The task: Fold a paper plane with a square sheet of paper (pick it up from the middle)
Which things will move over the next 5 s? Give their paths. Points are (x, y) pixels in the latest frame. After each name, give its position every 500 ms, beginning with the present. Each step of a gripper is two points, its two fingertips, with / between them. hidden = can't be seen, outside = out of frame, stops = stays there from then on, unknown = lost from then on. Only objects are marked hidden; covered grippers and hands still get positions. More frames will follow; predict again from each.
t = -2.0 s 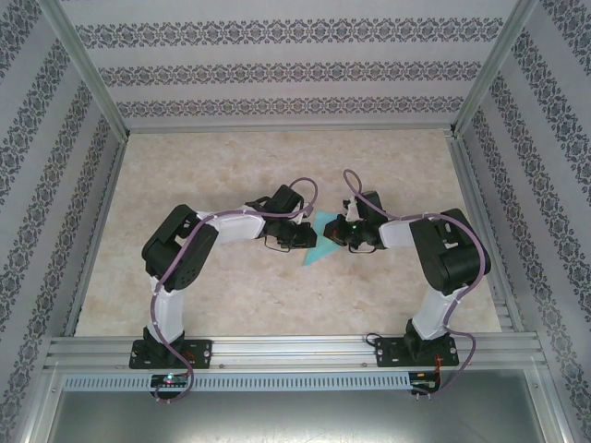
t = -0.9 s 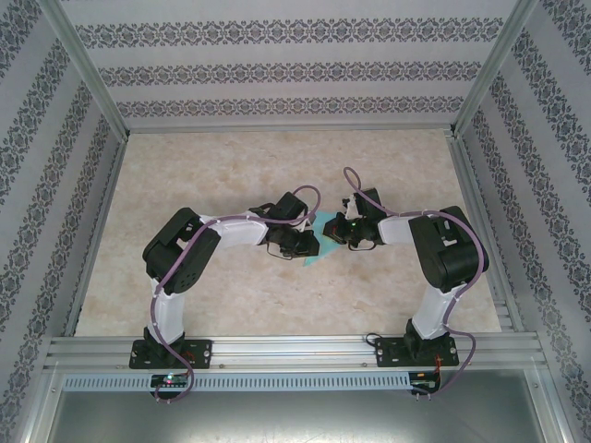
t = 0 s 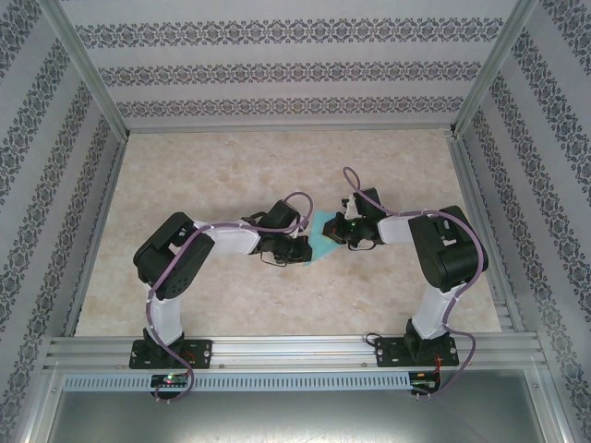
folded turquoise paper: (323, 235) (323, 235) (323, 235) (323, 235) (323, 235) (323, 235) (318, 235) (313, 235) stops
robot's left gripper: (309, 260)/(311, 260) (308, 263)/(308, 263) (304, 268)/(305, 268) (305, 260)/(306, 260) (314, 256)/(315, 256) (303, 267)/(304, 267) (296, 254)/(297, 254) stops
robot's right gripper: (324, 234)/(324, 234) (324, 234)/(324, 235) (324, 235)/(324, 235) (324, 234)/(324, 235) (323, 235)/(324, 235) (324, 235)/(324, 235) (312, 234)/(312, 234) (307, 234)/(307, 234) (307, 234)/(307, 234) (302, 236)/(303, 236) (299, 248)/(299, 248)

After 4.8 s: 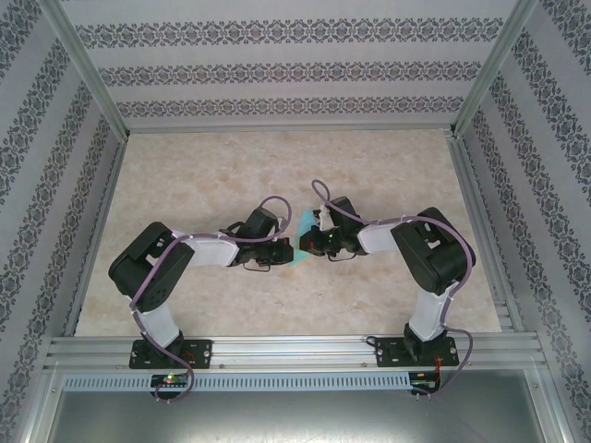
folded turquoise paper: (310, 234) (310, 234) (310, 234) (310, 234) (310, 235) (307, 235) (307, 235) (299, 219) (288, 191) (287, 194) (265, 200)
robot's left gripper: (292, 257)/(293, 257) (295, 258)/(295, 258) (294, 260)/(294, 260) (294, 260)/(295, 260) (291, 251)/(304, 248) (255, 222)/(284, 216) (240, 232)/(267, 222) (257, 226)/(279, 214) (276, 217)/(288, 203) (281, 206)/(285, 201) (274, 211)/(275, 210)
robot's right gripper: (299, 248)/(299, 248) (298, 248)/(299, 248) (307, 238)/(307, 238) (326, 210)/(326, 210) (331, 202)/(339, 208) (312, 223)/(323, 231) (306, 227)/(311, 231) (301, 208)/(301, 208) (291, 180)/(291, 181) (288, 185)/(288, 186) (302, 187)/(307, 198)

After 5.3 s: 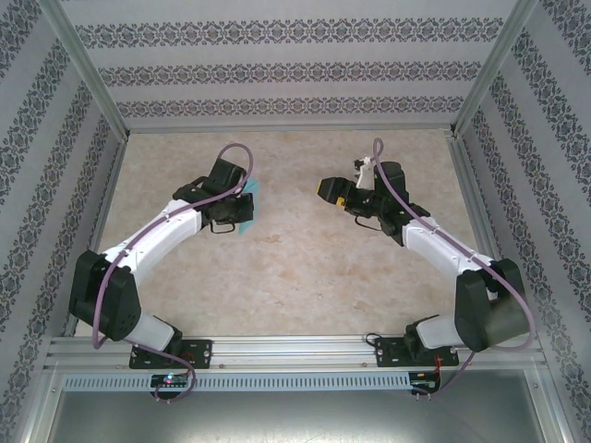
folded turquoise paper: (243, 204) (244, 220) (244, 227) (244, 233) (246, 235) (258, 237) (269, 236) (271, 236) (271, 233) stops
robot's left gripper: (247, 212)/(249, 212) (236, 225)/(245, 228) (239, 221)/(268, 222) (189, 233)/(218, 220) (186, 238)/(213, 221) (195, 237)/(222, 220) (216, 239)/(240, 222) (231, 241)/(254, 226) (248, 247)/(263, 235) (254, 250)/(265, 240) (261, 246)/(267, 240)
robot's right gripper: (317, 188)/(332, 197) (324, 196)/(343, 204) (314, 209)/(331, 215) (248, 241)/(256, 240) (247, 248)/(255, 245) (273, 254)/(281, 248) (275, 242)/(285, 239) (276, 248)/(284, 248) (279, 241)/(287, 243) stops

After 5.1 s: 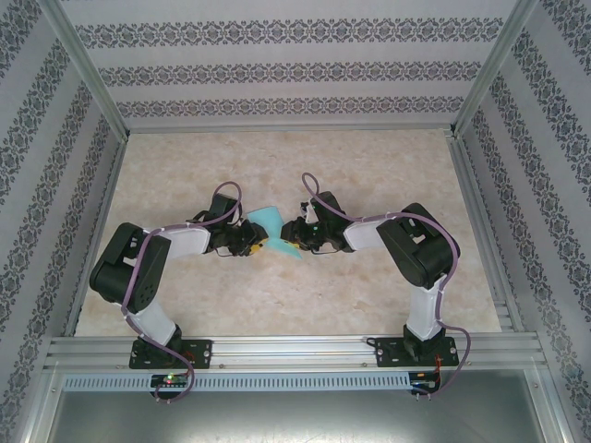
robot's left gripper: (262, 245)/(268, 239) (265, 239)/(269, 235) (266, 235)/(270, 231) (268, 233)/(268, 233) (270, 229)/(270, 229) (269, 230)/(270, 229) (269, 230)/(270, 228) (243, 224)/(251, 212) (249, 233)/(257, 223) (260, 235)/(265, 229) (261, 236)/(266, 230)
robot's right gripper: (280, 237)/(286, 241) (278, 236)/(286, 241) (278, 237)/(286, 241) (279, 229)/(293, 229) (274, 242)/(287, 231) (277, 246)/(287, 236) (277, 240)/(281, 236) (278, 237)/(278, 237) (275, 237)/(276, 236) (273, 241)/(273, 241) (272, 243)/(272, 243)

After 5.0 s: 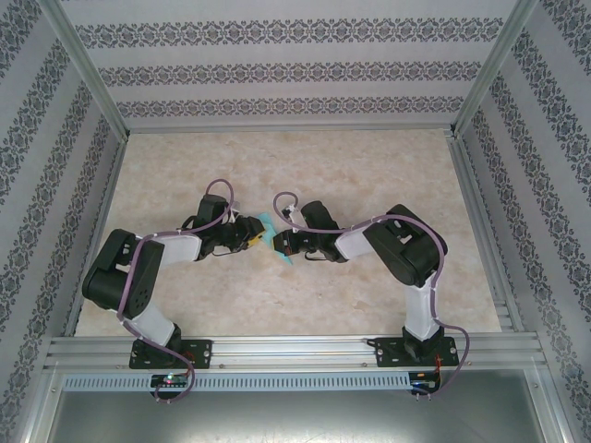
robot's left gripper: (261, 236)/(266, 230) (265, 238)/(269, 233) (266, 233)/(269, 230) (267, 236)/(269, 233) (267, 236)/(269, 233) (268, 235)/(270, 233) (269, 235)/(271, 232) (275, 237)/(277, 235) stops

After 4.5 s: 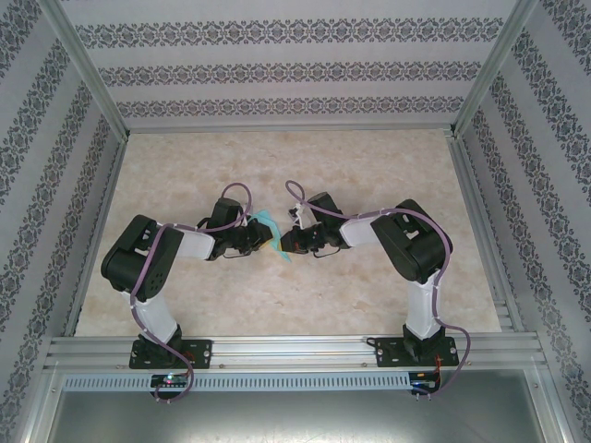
robot's right gripper: (279, 249)/(280, 249) (279, 250)/(281, 250) (282, 253)/(283, 253) (284, 254)/(286, 254) (284, 256)/(286, 256) (280, 246)/(282, 246) (277, 252)/(277, 252) (278, 253)/(278, 253) (281, 256)/(281, 256) (295, 267)/(295, 267) (278, 247)/(278, 247)

